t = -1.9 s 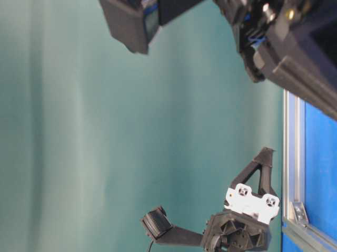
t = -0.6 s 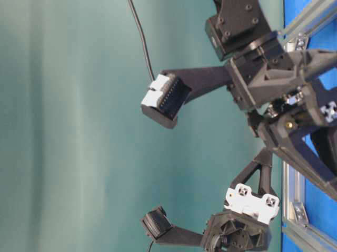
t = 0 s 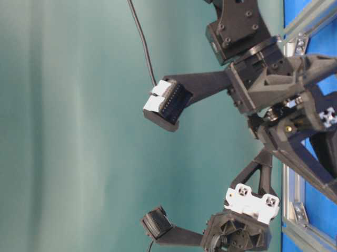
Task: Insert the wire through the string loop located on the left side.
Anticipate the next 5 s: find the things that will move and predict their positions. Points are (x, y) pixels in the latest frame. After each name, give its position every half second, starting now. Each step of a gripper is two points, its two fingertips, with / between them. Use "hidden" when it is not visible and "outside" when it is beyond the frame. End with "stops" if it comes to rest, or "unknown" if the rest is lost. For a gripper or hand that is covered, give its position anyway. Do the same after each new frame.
left gripper: (272, 149)/(268, 148) (272, 149)/(268, 148) (272, 149)/(268, 148) (272, 149)/(268, 148) (272, 149)/(268, 148) (272, 149)/(268, 148) (271, 165)/(267, 163) (267, 224)/(263, 222) outside outside outside

